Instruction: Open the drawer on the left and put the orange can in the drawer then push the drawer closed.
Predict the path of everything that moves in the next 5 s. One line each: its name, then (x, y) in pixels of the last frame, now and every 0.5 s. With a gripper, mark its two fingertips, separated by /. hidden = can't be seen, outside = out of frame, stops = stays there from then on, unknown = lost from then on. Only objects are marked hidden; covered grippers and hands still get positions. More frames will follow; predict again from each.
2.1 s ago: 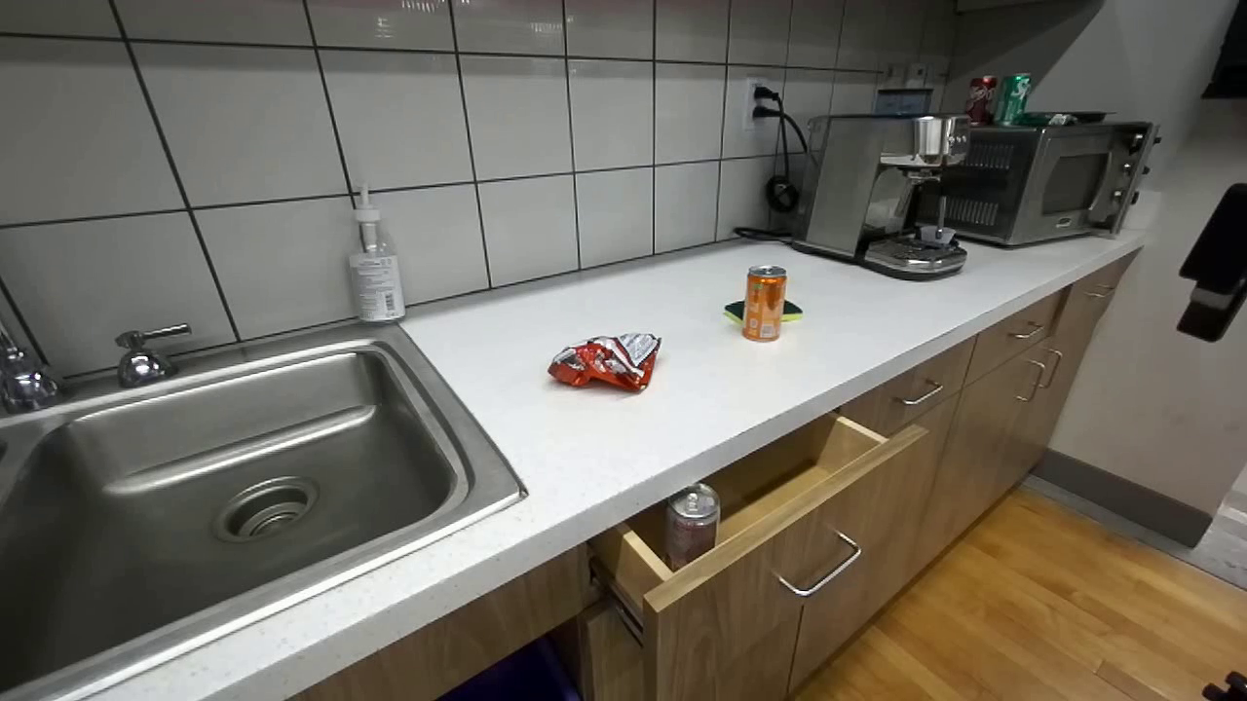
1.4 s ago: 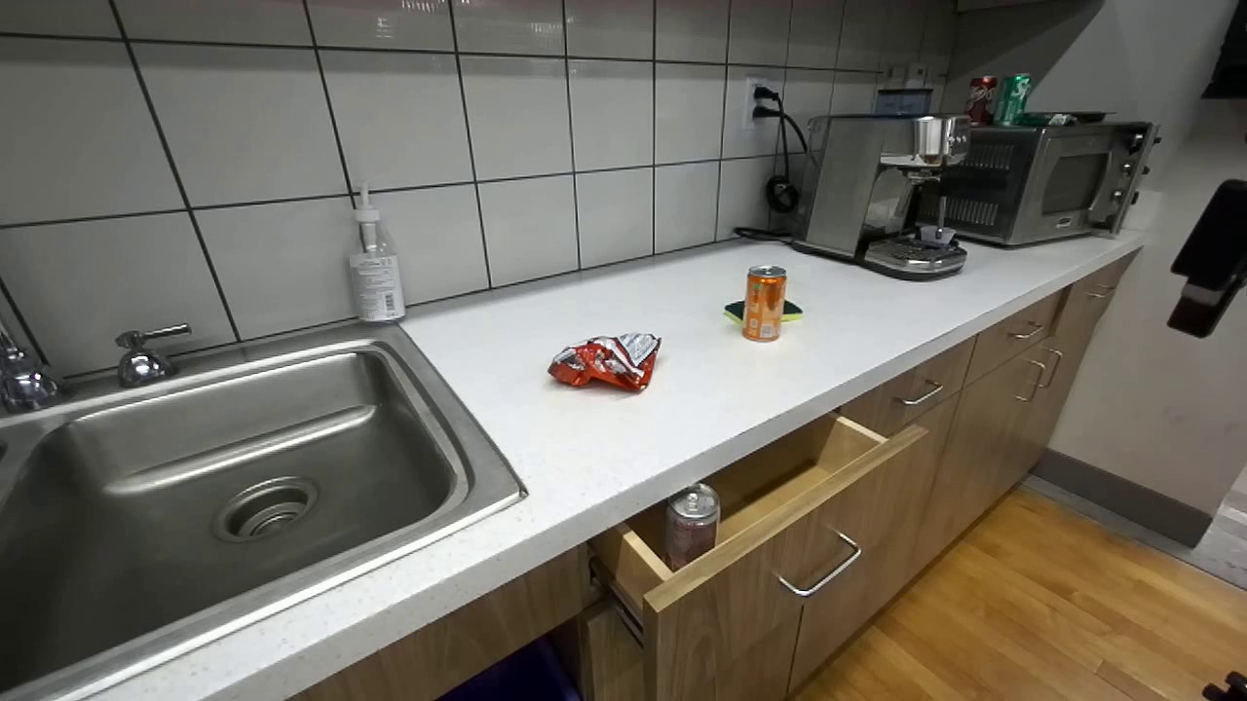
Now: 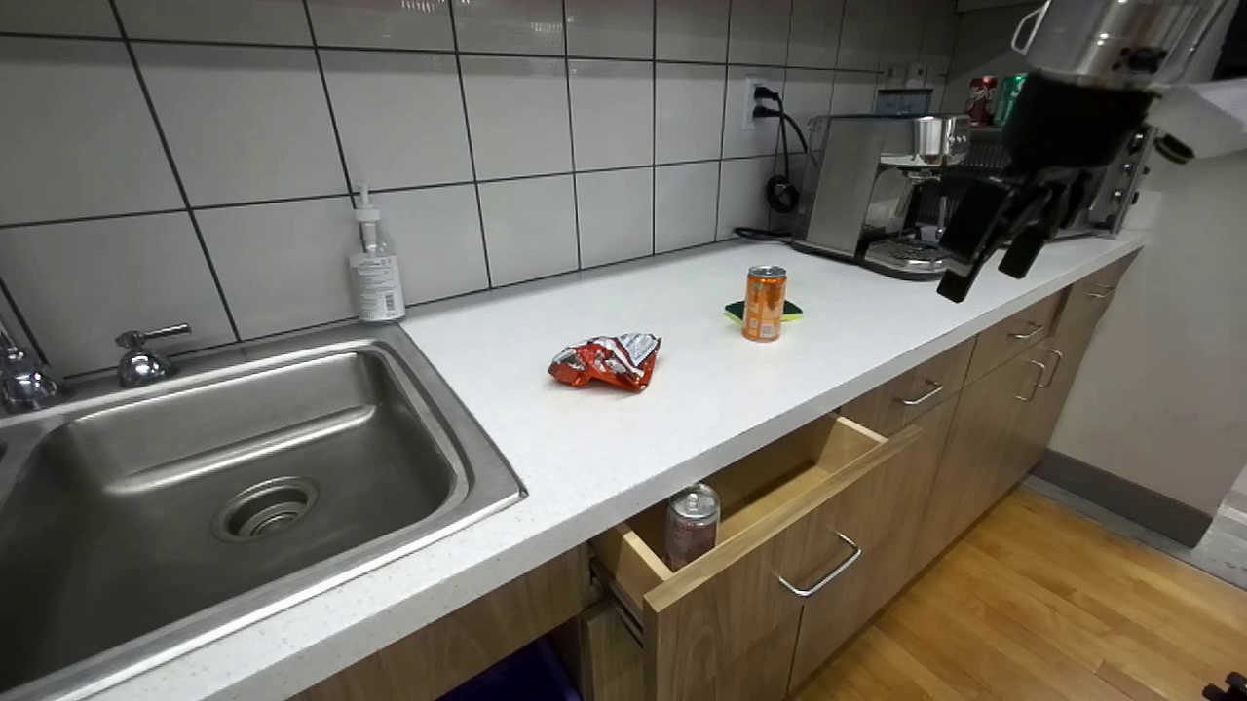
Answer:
gripper: (1007, 273)/(955, 297) (939, 291)/(891, 316) (899, 318)/(855, 345) (875, 343)/(831, 372) (861, 371)/(818, 401) (854, 407)/(811, 439) (855, 430)/(813, 462) (851, 442)/(809, 475) (844, 448)/(802, 481) (836, 447)/(793, 478) (834, 450)/(792, 482)

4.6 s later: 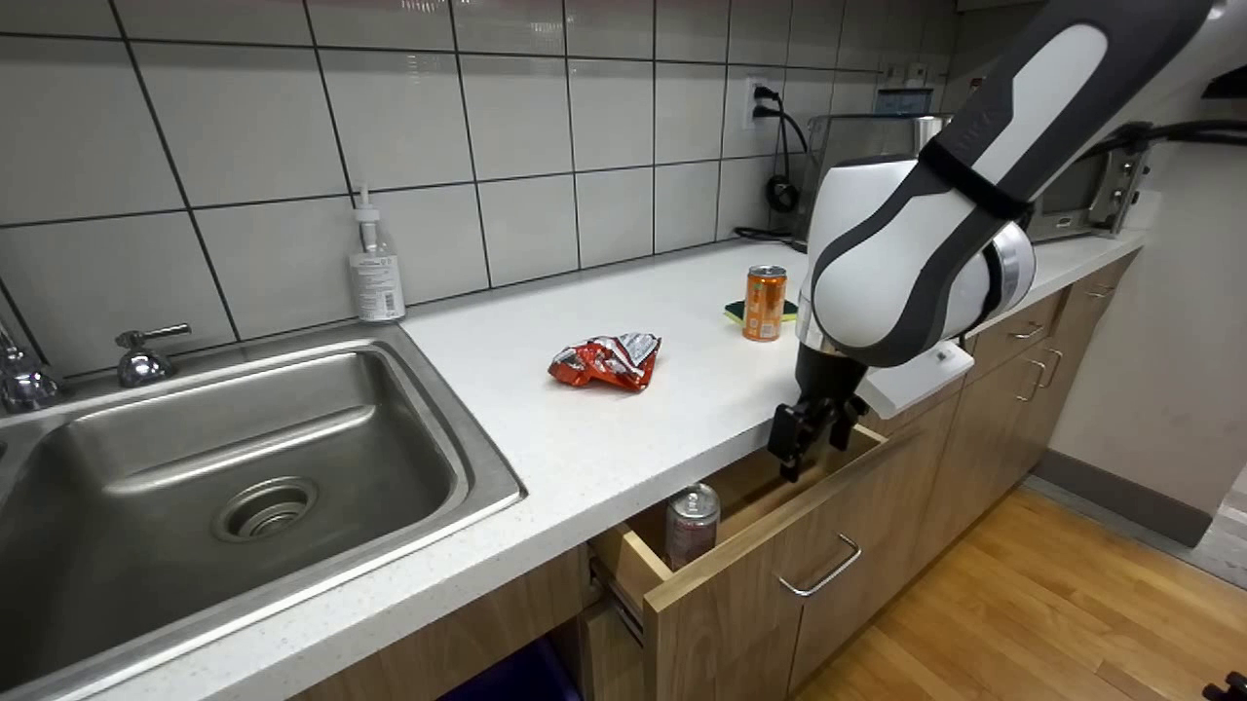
wooden drawer: (756, 522) (756, 522) (756, 522) (762, 526) (771, 533) (784, 542) (801, 553) (815, 562) (829, 571) (838, 576) (840, 577)
pinkish silver can: (692, 534) (692, 534) (692, 534) (699, 539) (712, 551) (732, 570) (758, 594) (781, 615) (803, 634) (815, 645) (816, 647)
gripper: (834, 447)/(792, 478) (833, 451)/(791, 482) (838, 466)/(797, 498) (846, 471)/(804, 505) (861, 481)/(818, 516) (883, 496)/(838, 532) (910, 519)/(864, 557) (936, 539)/(891, 580) (958, 553)/(912, 595) (971, 562)/(925, 606) (975, 565)/(928, 609)

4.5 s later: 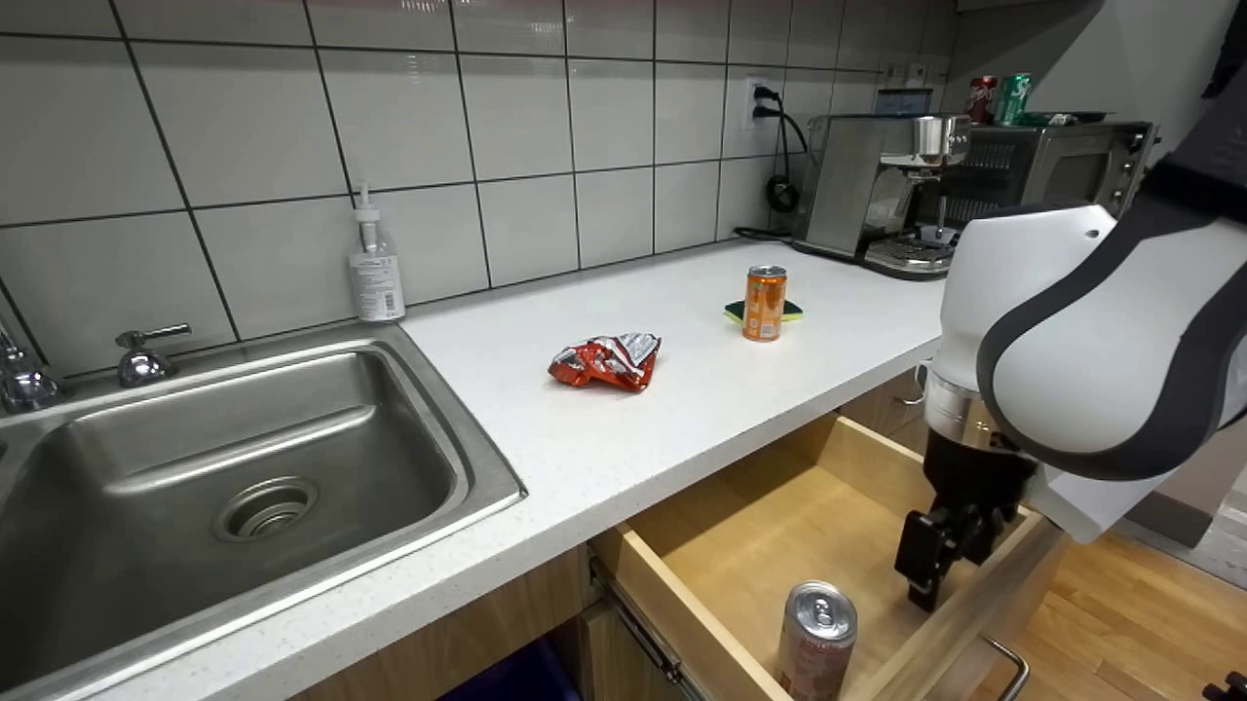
gripper: (971, 561)/(924, 605) (975, 565)/(928, 609) (975, 553)/(927, 594) (961, 474)/(910, 508) (942, 404)/(890, 434) (925, 332)/(874, 359) (906, 286)/(854, 308) (881, 264)/(829, 279) (856, 255)/(807, 270) (832, 256)/(787, 272) (807, 258)/(766, 275)

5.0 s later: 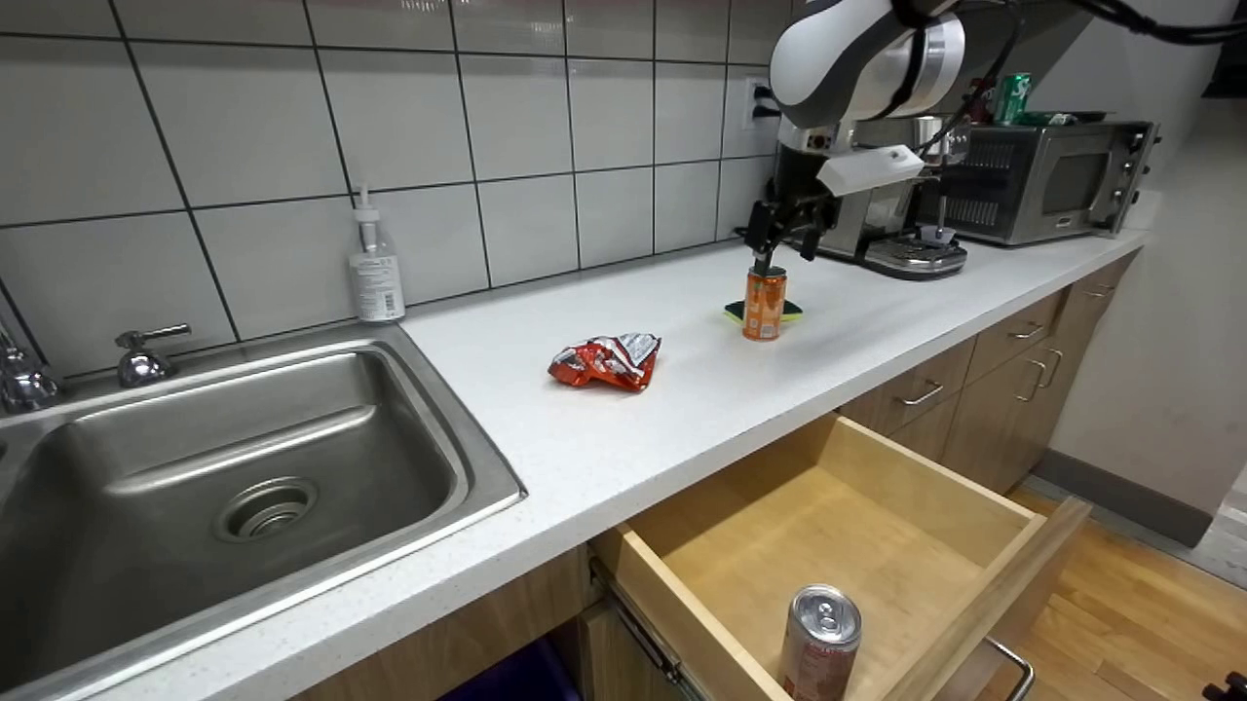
gripper: (807, 258)/(766, 275) (795, 264)/(755, 281) (786, 273)/(748, 291) (785, 280)/(748, 297) (784, 285)/(753, 301) (777, 290)/(753, 302) (773, 284)/(749, 296) (765, 267)/(740, 279) (757, 277)/(733, 289) (758, 292)/(733, 306) (781, 298)/(754, 313)

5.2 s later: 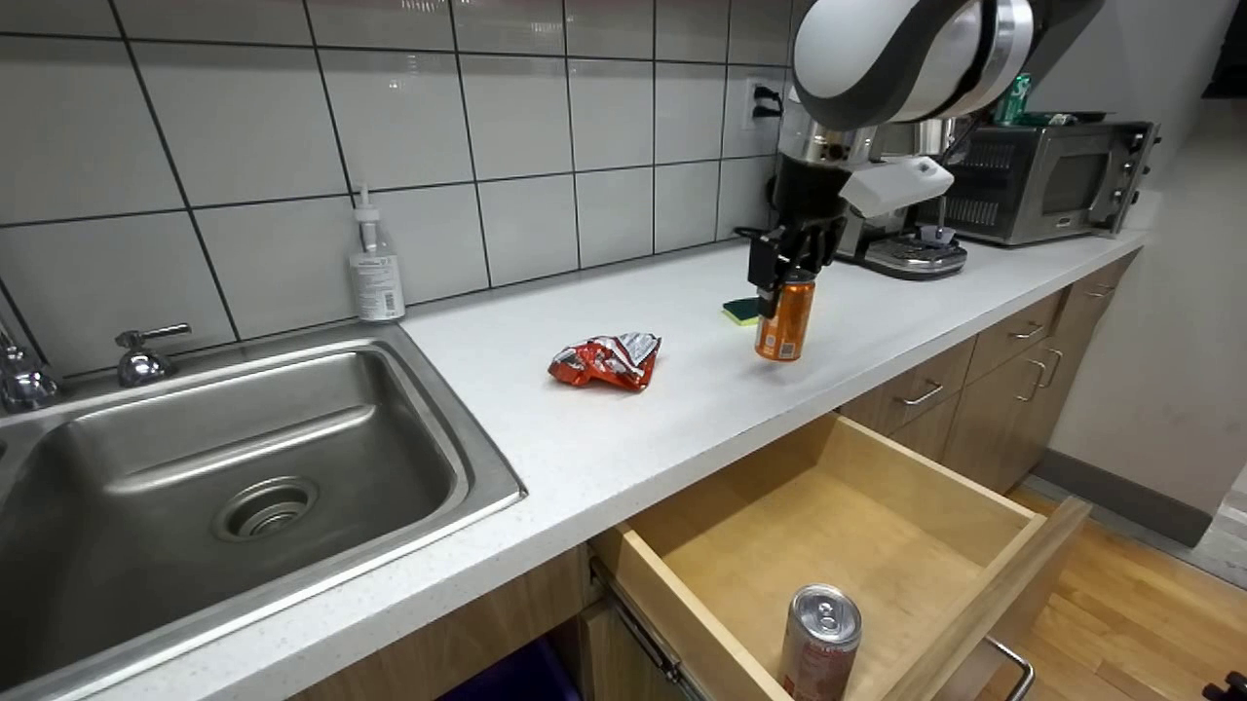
orange can: (785, 317) (820, 341) (851, 373) (875, 405) (875, 439) (873, 466) (876, 479) (864, 479) (850, 483) (842, 494) (840, 495)
gripper: (795, 300)/(767, 314) (831, 321)/(802, 337) (862, 355)/(833, 372) (884, 382)/(856, 402) (884, 413)/(856, 436) (883, 440)/(853, 464) (888, 455)/(857, 479) (876, 455)/(846, 478) (860, 459)/(830, 480) (855, 473)/(824, 494) (852, 473)/(821, 495)

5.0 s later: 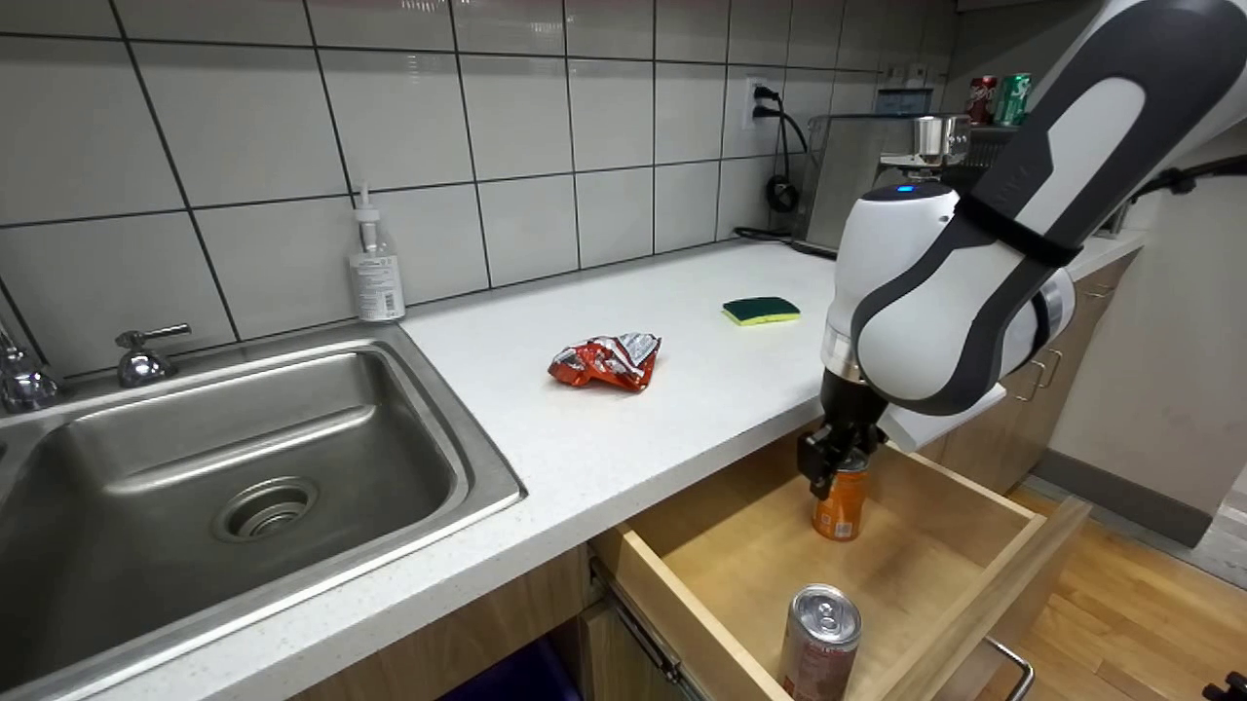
wooden drawer: (842, 578) (842, 578) (842, 578) (842, 578) (842, 578) (842, 578) (842, 578) (842, 578) (842, 578) (842, 578) (819, 564)
orange can: (840, 495) (840, 493) (840, 493) (840, 493) (840, 493) (840, 493) (840, 493) (840, 493) (840, 493) (840, 493) (815, 477)
pinkish silver can: (818, 648) (818, 648) (818, 648) (818, 648) (818, 648) (818, 648) (818, 648) (818, 648) (818, 648) (818, 648) (786, 619)
gripper: (852, 473)/(821, 495) (854, 455)/(808, 487) (867, 439)/(820, 470) (907, 441)/(857, 474) (964, 468)/(913, 505) (1022, 510)/(974, 556) (1043, 534)/(992, 579) (1069, 561)/(1015, 608) (1112, 603)/(1058, 654) (1101, 611)/(1047, 662) (1023, 574)/(976, 623)

